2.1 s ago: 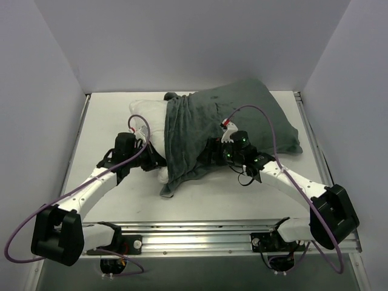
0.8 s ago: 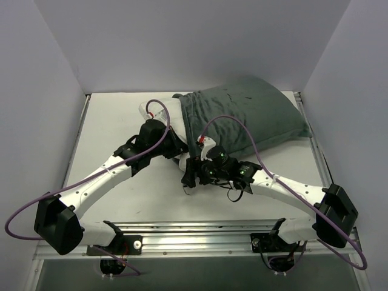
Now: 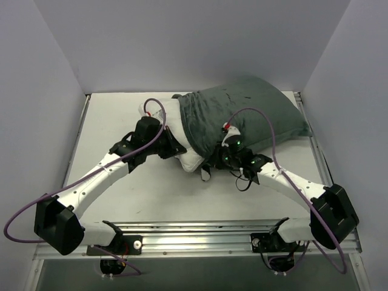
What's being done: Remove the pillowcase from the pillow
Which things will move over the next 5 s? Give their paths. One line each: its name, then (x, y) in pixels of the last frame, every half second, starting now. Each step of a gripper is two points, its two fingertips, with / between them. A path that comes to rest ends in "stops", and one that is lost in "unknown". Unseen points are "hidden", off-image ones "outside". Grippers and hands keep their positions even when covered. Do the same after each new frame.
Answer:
white pillow: (221, 122) (202, 132) (199, 146) (196, 153) (196, 157) (197, 158) (196, 158) (188, 162) (184, 165) (195, 153) (194, 144)
grey and zebra pillowcase: (241, 118) (233, 119) (229, 128) (228, 132) (234, 135) (237, 136) (235, 135) (240, 144) (240, 146) (244, 137) (240, 128)
robot's left gripper: (185, 149)/(185, 149) (147, 154)/(147, 154) (135, 174)/(148, 167) (143, 146)/(160, 144) (168, 147)/(187, 153) (179, 157)/(184, 158) (179, 154)/(179, 154) (165, 152)/(165, 152) (159, 156)/(159, 156) (177, 142)/(178, 142) (173, 139)/(173, 139)
robot's right gripper: (209, 161)/(209, 161) (250, 144)/(250, 144) (252, 135)/(258, 139) (218, 110)/(235, 111) (196, 123)/(213, 119) (182, 132)/(198, 123) (202, 122)/(202, 122) (240, 106)/(240, 106) (224, 109)/(226, 109) (230, 111)/(247, 113) (228, 136)/(242, 139)

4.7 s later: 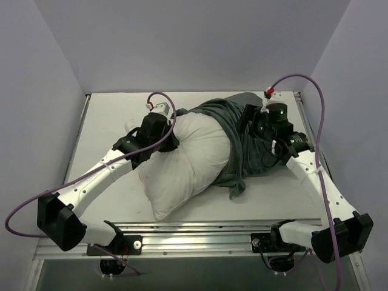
white pillow: (198, 149) (192, 142) (186, 140) (185, 140) (186, 138) (190, 137) (181, 163) (171, 165) (169, 166) stops
grey and zebra pillowcase: (245, 135) (237, 125) (229, 118) (226, 114) (229, 113) (237, 113) (218, 133) (201, 135) stops
robot's left gripper: (178, 141)/(178, 141) (165, 133)/(172, 133) (185, 140)/(204, 156) (198, 158)/(210, 174) (196, 161)/(196, 162) (211, 134)/(211, 134) (157, 134)/(157, 134) (139, 140)/(155, 137) (143, 131)/(165, 135) (158, 165)/(179, 172) (150, 169)/(172, 175)
robot's right gripper: (237, 124)/(253, 126) (222, 123)/(235, 126) (222, 112)/(240, 116) (251, 118)/(271, 126) (249, 123)/(269, 130) (259, 113)/(279, 121) (259, 109)/(280, 115) (209, 130)/(227, 128) (190, 139)/(208, 133) (189, 140)/(207, 133) (188, 135)/(207, 128)

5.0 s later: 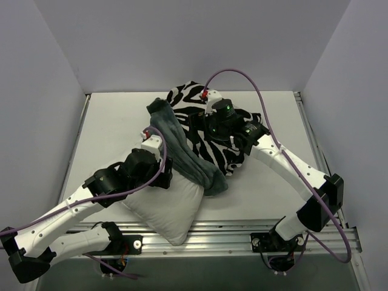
white pillow: (168, 169) (168, 169) (168, 169) (169, 167) (180, 171) (179, 174) (178, 178) (177, 176) (171, 168) (169, 169) (167, 169)
grey and zebra pillowcase: (202, 137) (202, 137) (202, 137) (214, 125) (241, 137) (232, 135) (234, 138) (226, 135) (213, 120) stops
robot's left gripper: (150, 169)/(171, 176) (158, 177)/(176, 182) (168, 178)/(168, 178) (166, 171)/(166, 171) (151, 166)/(151, 166) (150, 172)/(168, 176) (189, 148)/(208, 161) (187, 150)/(206, 159) (191, 143)/(209, 155) (200, 160)/(217, 175) (202, 167)/(202, 168)
robot's right gripper: (188, 136)/(206, 128) (180, 139)/(198, 130) (182, 145)/(187, 142) (221, 112)/(221, 112) (241, 107)/(241, 107) (222, 111)/(226, 111) (217, 102)/(236, 103) (237, 119)/(258, 122) (235, 134)/(253, 138) (240, 135)/(258, 140) (233, 143)/(249, 147)

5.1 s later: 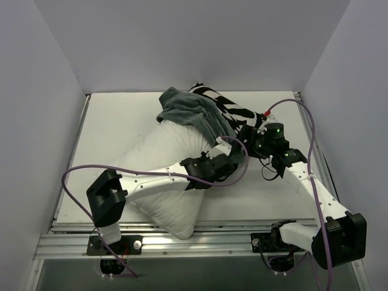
white pillow: (167, 169) (161, 164) (153, 160) (159, 149) (159, 151) (159, 146) (135, 144) (127, 128) (114, 136) (128, 151) (134, 149)
grey and zebra pillowcase: (213, 118) (211, 116) (203, 116) (225, 117) (248, 123) (259, 115) (290, 124) (295, 115) (279, 120) (255, 142) (252, 143)
robot's left gripper: (201, 167)/(202, 167) (194, 163)/(194, 163) (174, 151)/(174, 151) (145, 138)/(145, 138) (132, 141)/(132, 141) (127, 133)/(127, 133) (111, 124)/(111, 124) (108, 87)/(108, 86) (119, 120)/(121, 120) (120, 127)/(143, 124) (86, 117)/(113, 111)
robot's right gripper: (230, 145)/(247, 149) (215, 150)/(229, 151) (228, 131)/(228, 132) (263, 101)/(263, 101) (283, 101)/(283, 101) (305, 89)/(305, 89) (329, 78)/(329, 78) (323, 42)/(323, 42) (235, 91)/(235, 91) (206, 147)/(218, 148) (230, 100)/(254, 102)

